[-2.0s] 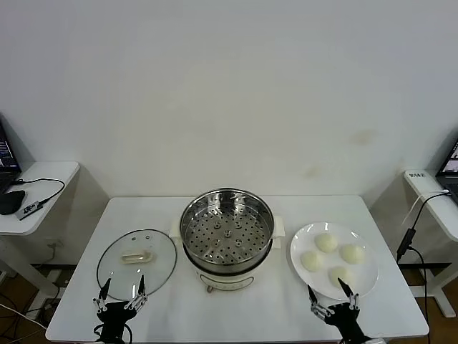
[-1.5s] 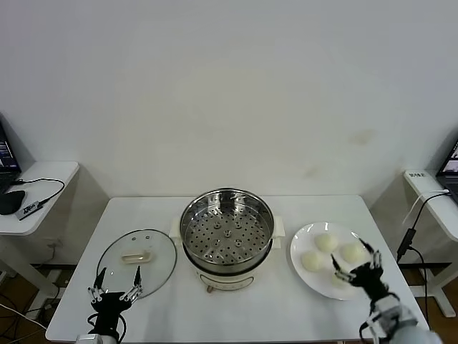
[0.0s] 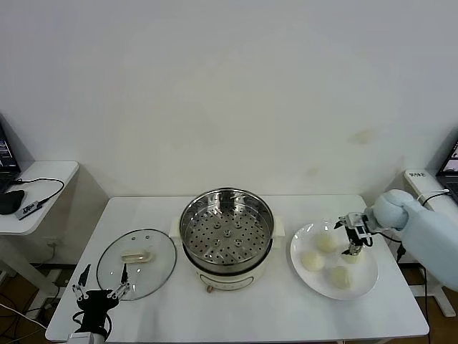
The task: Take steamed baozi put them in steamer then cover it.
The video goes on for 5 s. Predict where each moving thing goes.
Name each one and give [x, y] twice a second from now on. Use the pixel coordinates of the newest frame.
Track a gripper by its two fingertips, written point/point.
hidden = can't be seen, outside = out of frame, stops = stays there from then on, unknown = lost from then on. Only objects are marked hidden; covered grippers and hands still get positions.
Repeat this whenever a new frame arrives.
white baozi: [326, 242] [326, 242] [326, 242] [318, 217] [310, 192] [278, 199] [247, 205] [223, 211] stops
robot's left gripper: [90, 263]/[125, 263] [88, 263]/[123, 262] [87, 263]/[123, 262] [89, 262]/[125, 261] [90, 259]/[126, 258] [85, 260]/[122, 260] [83, 264]/[120, 262] [85, 263]/[121, 262] [83, 262]/[120, 261] [83, 253]/[120, 252] [87, 254]/[122, 253]
robot's right gripper: [335, 231]/[341, 255] [324, 231]/[330, 253] [325, 234]/[329, 250] [328, 225]/[332, 241] [304, 182]/[308, 199] [247, 176]/[256, 193] [218, 200]/[233, 213] [214, 207]/[233, 217] [214, 197]/[236, 211] [255, 183]/[272, 206] [310, 213]/[320, 240]

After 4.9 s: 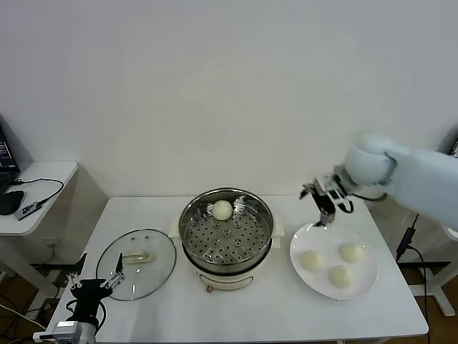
white baozi: [311, 261] [311, 261] [311, 261] [312, 243] [312, 226] [299, 199] [248, 206] [212, 216] [204, 227] stops
robot's left gripper: [87, 253]/[122, 252] [86, 257]/[121, 256] [84, 259]/[119, 258] [84, 258]/[119, 258] [87, 256]/[122, 255] [90, 252]/[124, 252] [86, 252]/[121, 251] [84, 253]/[120, 252] [87, 252]/[122, 252] [90, 250]/[124, 250] [96, 251]/[130, 252]
robot's right gripper: [304, 205]/[315, 231] [319, 239]/[328, 265] [314, 248]/[322, 272] [308, 251]/[314, 270] [314, 235]/[319, 253] [296, 190]/[301, 209] [238, 189]/[242, 209] [209, 210]/[212, 230] [205, 217]/[208, 242] [218, 203]/[225, 228] [277, 201]/[288, 227]

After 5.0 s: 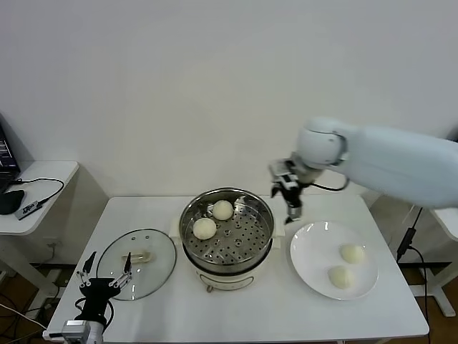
white baozi: [341, 277] [341, 277] [341, 277] [342, 277] [342, 277] [340, 262] [328, 225] [290, 198] [257, 207] [234, 231] [225, 245]
robot's left gripper: [96, 251]/[130, 252] [96, 255]/[130, 255] [95, 258]/[129, 259] [95, 259]/[129, 259] [96, 258]/[130, 259] [95, 255]/[130, 256] [95, 253]/[130, 253] [94, 252]/[128, 253] [88, 254]/[122, 254] stops
robot's right gripper: [277, 201]/[288, 227] [324, 230]/[335, 256] [337, 256]/[348, 283] [342, 265]/[352, 291] [341, 270]/[348, 291] [341, 260]/[348, 281] [330, 216]/[335, 236] [291, 180]/[298, 201] [241, 203]/[253, 222] [219, 229]/[237, 244] [214, 241]/[234, 253]

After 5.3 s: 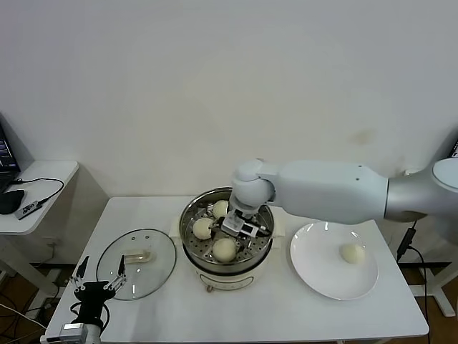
white baozi: [352, 253] [352, 253] [352, 253] [352, 253] [352, 253] [352, 253] [352, 252] [349, 242] [328, 214] [277, 195] [244, 211]
robot's left gripper: [89, 255]/[123, 254] [89, 253]/[124, 252] [91, 251]/[126, 252] [94, 253]/[128, 255] [94, 256]/[128, 257] [93, 255]/[127, 257] [93, 256]/[127, 257] [92, 254]/[126, 255] [96, 250]/[130, 251] stops
robot's right gripper: [214, 241]/[238, 255] [219, 221]/[244, 239] [273, 197]/[289, 222] [332, 218]/[340, 244] [357, 237]/[364, 262] [355, 241]/[360, 266] [352, 245]/[355, 264] [354, 240]/[357, 256] [332, 206]/[335, 223] [275, 183]/[277, 203] [246, 204]/[247, 223]

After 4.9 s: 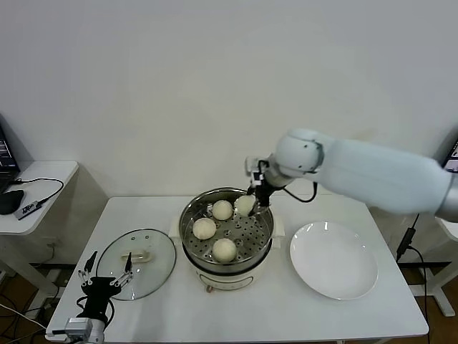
white baozi: [245, 205] [243, 222] [245, 226] stops
robot's left gripper: [97, 250]/[131, 251] [99, 251]/[132, 251] [99, 250]/[132, 251] [98, 248]/[131, 249] [97, 248]/[131, 248] [96, 249]/[128, 256] [113, 242]/[127, 260] [121, 237]/[127, 255] [126, 234]/[131, 252] [130, 228]/[135, 246] [132, 234]/[134, 242]
robot's right gripper: [250, 198]/[251, 216] [247, 215]/[248, 233] [248, 209]/[249, 235] [246, 189]/[242, 217] [260, 168]/[243, 192] [325, 183]/[298, 192] [393, 228]/[361, 228] [418, 254]/[383, 251] [421, 263]/[385, 259] [420, 268]/[384, 264] [415, 270]/[380, 266]

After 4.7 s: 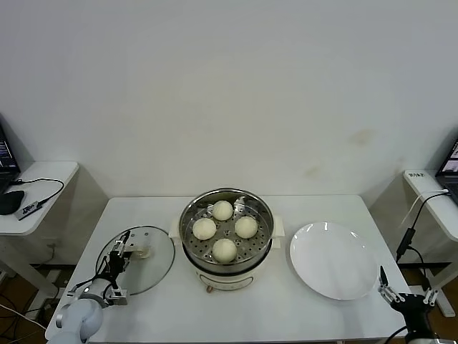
glass lid with cream handle: [135, 261] [133, 259] [130, 257] [119, 252] [113, 235] [148, 223] [186, 218] [211, 218] [221, 224] [226, 226] [226, 226]
robot's left gripper: [130, 230]/[134, 245] [133, 236]/[134, 241] [132, 237]/[133, 238] [119, 227]/[120, 228] [103, 207]/[104, 209] [136, 189]/[138, 191] [182, 184]/[183, 186] [214, 187]/[215, 189] [224, 194]/[224, 196] [226, 196]/[226, 198] [226, 197]/[226, 199]
robot's right gripper: [419, 269]/[383, 265] [414, 271]/[379, 267] [412, 272]/[377, 268] [409, 272]/[374, 269] [401, 269]/[366, 268] [389, 264]/[355, 265] [378, 262]/[345, 265] [373, 264]/[340, 267] [369, 265]/[337, 269] [366, 265]/[335, 269] [366, 265]/[334, 269]

